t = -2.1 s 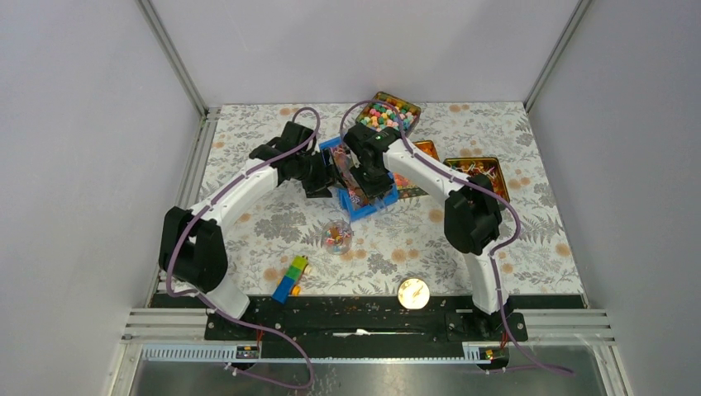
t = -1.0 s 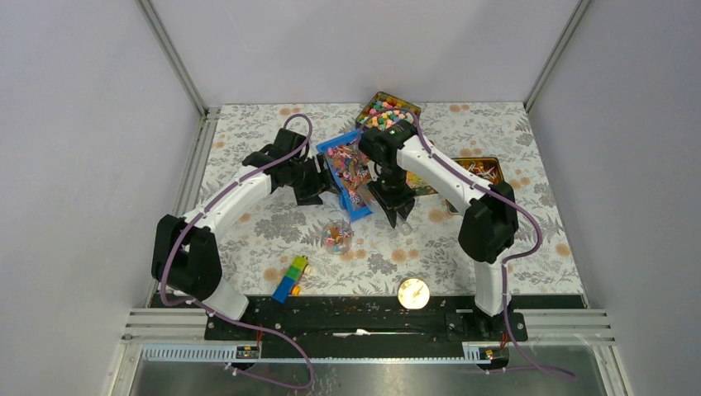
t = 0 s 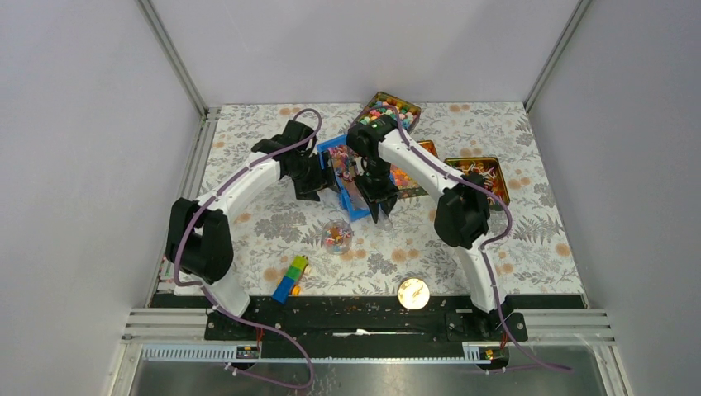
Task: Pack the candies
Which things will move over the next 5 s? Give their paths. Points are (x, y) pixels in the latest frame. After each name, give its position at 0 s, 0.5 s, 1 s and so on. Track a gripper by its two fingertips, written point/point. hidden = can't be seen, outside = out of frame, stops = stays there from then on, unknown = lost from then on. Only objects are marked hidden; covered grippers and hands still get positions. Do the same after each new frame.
clear plastic scoop: (364, 194) (363, 184) (363, 181) (373, 184) (384, 193) (375, 214) (366, 232) (361, 244) (353, 247) stops
robot's left gripper: (320, 199)/(339, 191) (316, 199)/(336, 193) (312, 200)/(333, 194) (312, 200)/(333, 194) (307, 207)/(329, 199) (305, 217)/(327, 209) (305, 232)/(326, 224) (300, 236)/(321, 228) (294, 240)/(317, 232) stops
robot's right gripper: (377, 222)/(385, 219) (368, 209)/(375, 207) (368, 207)/(375, 205) (382, 211)/(390, 209) (396, 222)/(404, 219) (396, 249)/(402, 244) (391, 267)/(397, 261) (385, 276)/(391, 271) (375, 278)/(381, 274) (373, 273)/(380, 270) (364, 272)/(372, 271)

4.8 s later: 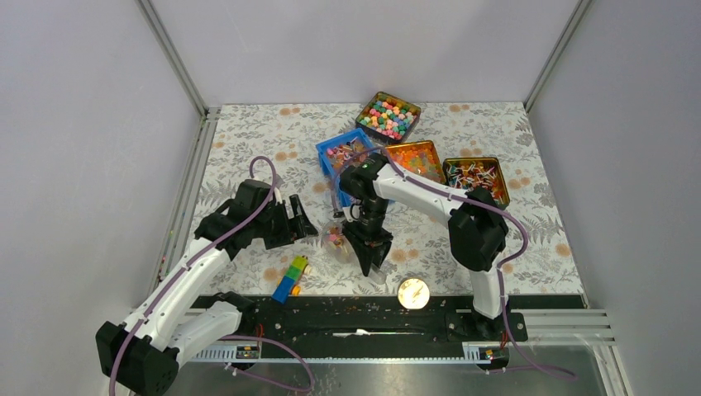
clear plastic scoop: (350, 249) (349, 244) (348, 241) (347, 237) (344, 237) (342, 238) (342, 240) (354, 242) (386, 233) (412, 224) (427, 222)
robot's left gripper: (294, 240)/(316, 232) (294, 240)/(317, 233) (294, 241)/(317, 234) (294, 240)/(318, 233) (295, 240)/(318, 233) (296, 239)/(319, 231) (297, 236)/(320, 229) (299, 228)/(323, 221) (302, 226)/(326, 219) (302, 224)/(326, 218) (308, 221)/(331, 216)
robot's right gripper: (367, 275)/(374, 273) (361, 270)/(369, 270) (355, 265)/(363, 267) (352, 259)/(360, 262) (348, 258)/(356, 261) (345, 257)/(353, 261) (343, 259)/(351, 263) (361, 269)/(370, 271) (388, 267)/(396, 265) (427, 261)/(435, 258) (431, 254)/(439, 252)

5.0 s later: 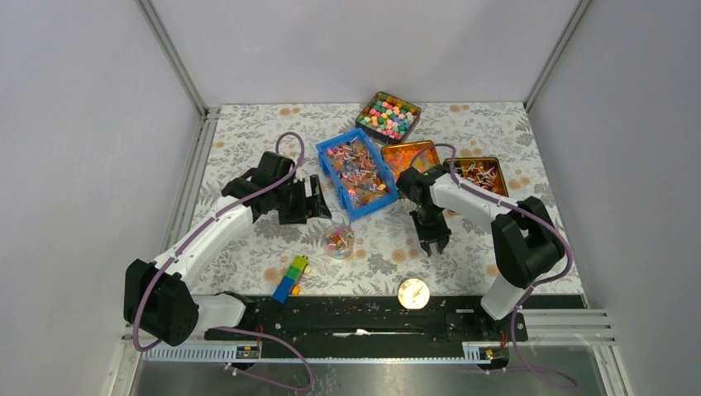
robot's left gripper: (307, 221)/(331, 215) (333, 226)/(355, 224) (377, 247)/(396, 249) (399, 281)/(417, 286) (405, 284)/(420, 288) (410, 287)/(414, 288) (413, 266)/(416, 267) (400, 248)/(407, 250) (398, 270)/(410, 273) (406, 283)/(415, 285) (394, 282)/(406, 284)
robot's right gripper: (430, 254)/(439, 252) (423, 255)/(445, 251) (423, 247)/(450, 251) (433, 248)/(462, 258) (435, 250)/(464, 260) (435, 251)/(464, 261) (433, 230)/(463, 241) (427, 219)/(458, 229) (430, 232)/(460, 242) (431, 240)/(461, 250) (426, 263)/(454, 274)

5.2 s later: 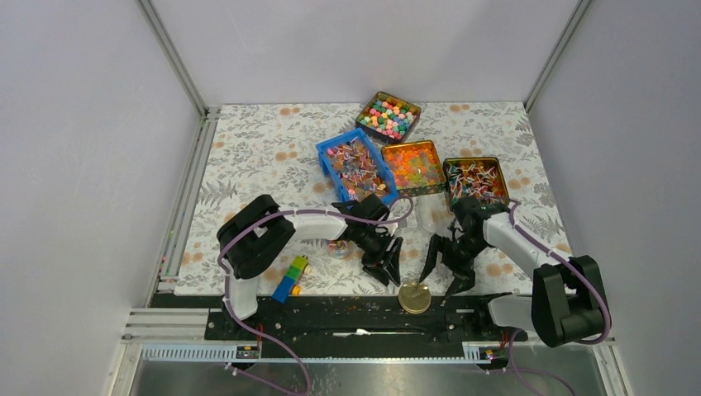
gold jar lid: (414, 298) (409, 291) (403, 283) (402, 282) (407, 285) stops
robot's left gripper: (390, 284)/(400, 284) (385, 290)/(393, 289) (386, 290)/(392, 289) (387, 268)/(401, 268) (397, 277)/(409, 276) (368, 228)/(392, 232) (305, 178)/(338, 180) (292, 177)/(326, 177) (290, 180)/(324, 179) (292, 185)/(325, 185) (293, 189)/(326, 189)
robot's right gripper: (420, 280)/(445, 294) (413, 292)/(431, 310) (411, 285)/(427, 301) (414, 284)/(428, 303) (412, 275)/(423, 295) (416, 266)/(435, 285) (406, 260)/(437, 264) (396, 279)/(424, 264) (392, 290)/(418, 273) (396, 292)/(422, 276) (399, 293)/(426, 278)

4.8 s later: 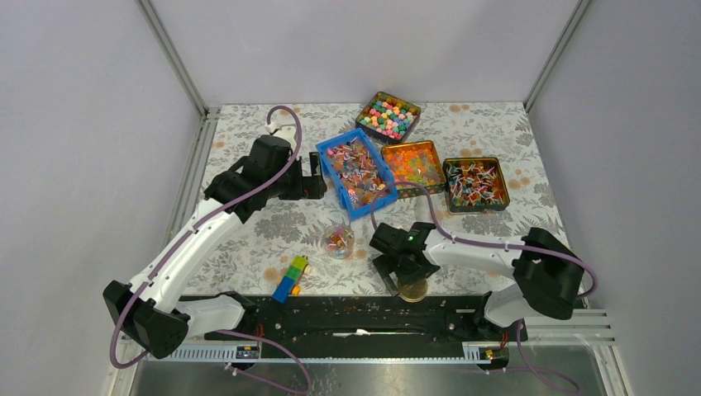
gold jar lid: (412, 287) (412, 287) (410, 287) (384, 257) (381, 254) (382, 253) (381, 243) (359, 222) (346, 234) (342, 238) (341, 238)
robot's left gripper: (292, 187)/(325, 187) (294, 189)/(326, 189) (293, 190)/(326, 190) (291, 191)/(324, 191) (290, 192)/(323, 192) (291, 192)/(324, 192) (285, 185)/(318, 183) (270, 191)/(300, 179) (262, 203)/(289, 186) (263, 208)/(289, 191) (266, 214)/(291, 197)
robot's right gripper: (397, 292)/(424, 276) (399, 294)/(426, 279) (398, 292)/(423, 278) (375, 269)/(401, 256) (367, 260)/(394, 246) (371, 259)/(394, 247) (375, 255)/(398, 242) (350, 223)/(374, 207) (334, 239)/(355, 220) (331, 245)/(352, 226) (330, 246)/(351, 227)

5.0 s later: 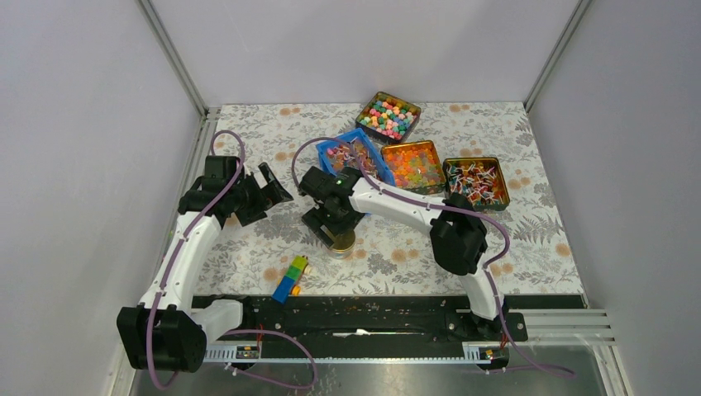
gold jar lid: (341, 238) (341, 238) (340, 238) (340, 238) (340, 238) (340, 238) (353, 238) stops
clear candy jar: (340, 243) (340, 243) (340, 243) (340, 243) (340, 243) (340, 243) (353, 242) stops
robot's left gripper: (266, 214)/(291, 197) (266, 214)/(291, 197) (267, 216)/(292, 199) (267, 216)/(292, 199) (275, 224)/(298, 206) (310, 243)/(332, 228) (338, 243)/(356, 233) (341, 246)/(364, 237) (319, 201)/(345, 201) (319, 203)/(338, 226) (339, 230)/(352, 256)
robot's right gripper: (330, 246)/(351, 228) (330, 247)/(350, 228) (330, 248)/(350, 229) (330, 250)/(352, 230) (339, 255)/(361, 236) (353, 242)/(378, 228) (378, 231)/(406, 224) (382, 232)/(411, 226) (378, 228)/(406, 223) (378, 220)/(406, 216) (382, 217)/(410, 215)

